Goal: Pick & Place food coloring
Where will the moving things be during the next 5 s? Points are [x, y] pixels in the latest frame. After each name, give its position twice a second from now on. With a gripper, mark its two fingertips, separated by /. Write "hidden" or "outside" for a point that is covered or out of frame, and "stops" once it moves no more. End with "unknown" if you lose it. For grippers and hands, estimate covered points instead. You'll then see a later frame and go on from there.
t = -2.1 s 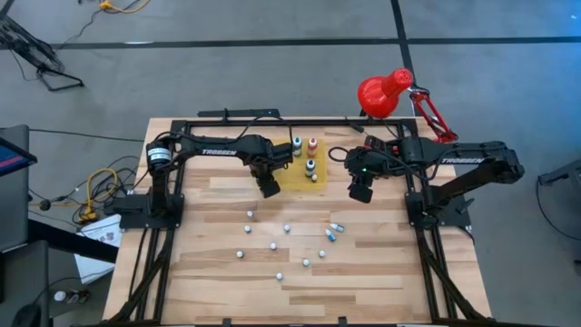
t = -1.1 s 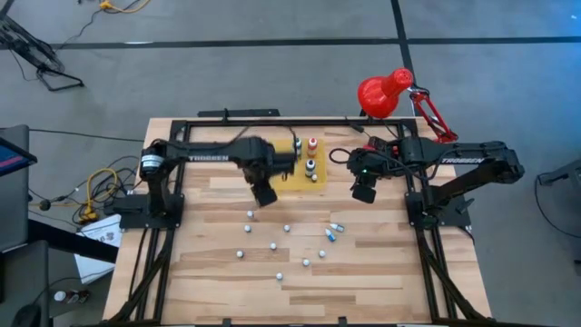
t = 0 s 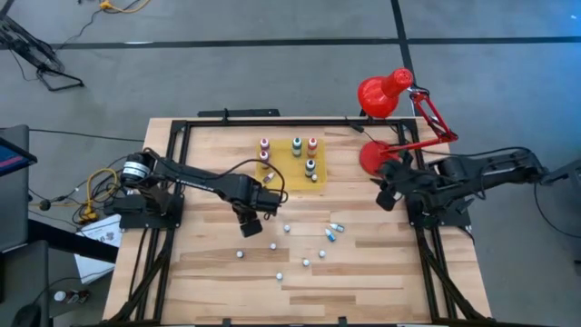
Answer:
robot's left gripper: [244, 207]/[247, 214] [249, 207]/[250, 214] [252, 208]/[254, 215] [249, 208]/[251, 215] [249, 208]/[251, 215] [250, 208]/[251, 215] [243, 210]/[245, 217] [247, 210]/[249, 217] [247, 210]/[249, 217] [251, 210]/[252, 214] [256, 209]/[257, 212]
robot's right gripper: [371, 179]/[374, 173] [369, 182]/[372, 176] [366, 185]/[369, 179] [367, 190]/[370, 183] [368, 193]/[371, 187] [360, 202]/[362, 196] stops

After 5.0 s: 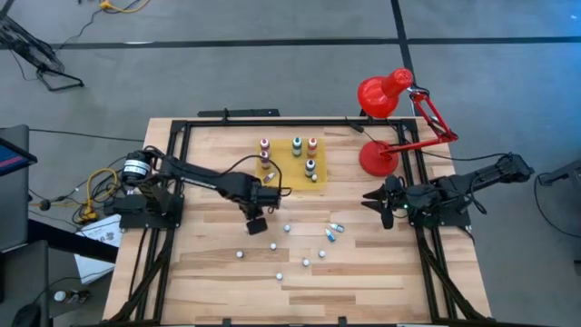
robot's left gripper: [256, 209]/[257, 212] [283, 172]/[284, 175] [281, 155]/[282, 157] [279, 152]/[280, 154] [277, 153]/[278, 155] [279, 149]/[282, 156] [280, 147]/[284, 156] [282, 176]/[285, 188] [267, 205]/[270, 217] [241, 218]/[248, 227] [243, 224]/[251, 231]

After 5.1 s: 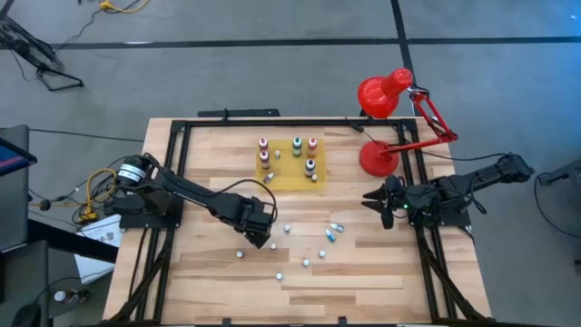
robot's left gripper: [245, 223]/[253, 231] [246, 227]/[249, 229] [255, 215]/[258, 218] [273, 174]/[275, 177] [273, 174]/[275, 177] [270, 179]/[272, 182] [271, 183]/[274, 186] [272, 183]/[276, 187] [272, 173]/[278, 181] [285, 202]/[286, 213] [291, 222]/[289, 233]

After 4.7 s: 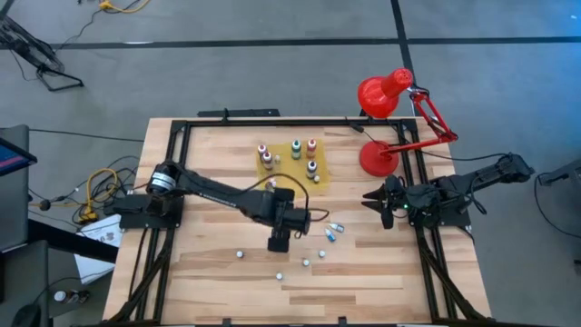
robot's left gripper: [290, 215]/[288, 227] [291, 222]/[290, 234] [290, 221]/[290, 230] [287, 223]/[287, 231] [286, 221]/[285, 229] [286, 221]/[286, 229] [286, 224]/[286, 227] [291, 202]/[291, 205] [283, 171]/[285, 174] [280, 172]/[282, 175] [275, 173]/[277, 176]

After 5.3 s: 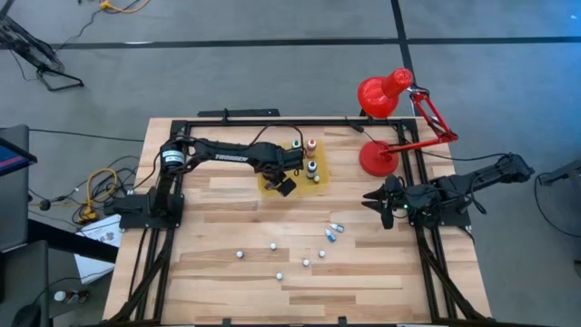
robot's left gripper: [272, 175]/[275, 177] [273, 174]/[278, 180] [275, 164]/[282, 174] [258, 198]/[259, 212] [235, 236]/[236, 250] [236, 246]/[235, 260] [239, 248]/[238, 259] [242, 251]/[241, 257] [240, 248]/[240, 257] [239, 251]/[239, 257] [245, 244]/[245, 247]

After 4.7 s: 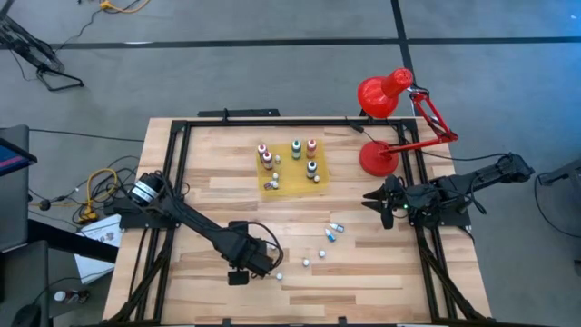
robot's left gripper: [240, 252]/[240, 255] [254, 225]/[254, 228] [286, 171]/[286, 174] [283, 164]/[283, 167] [280, 169]/[280, 171] [276, 165]/[276, 168] [276, 163]/[276, 170] [279, 155]/[281, 165] [280, 186]/[281, 196] [274, 206]/[274, 217] [275, 228]/[278, 242]

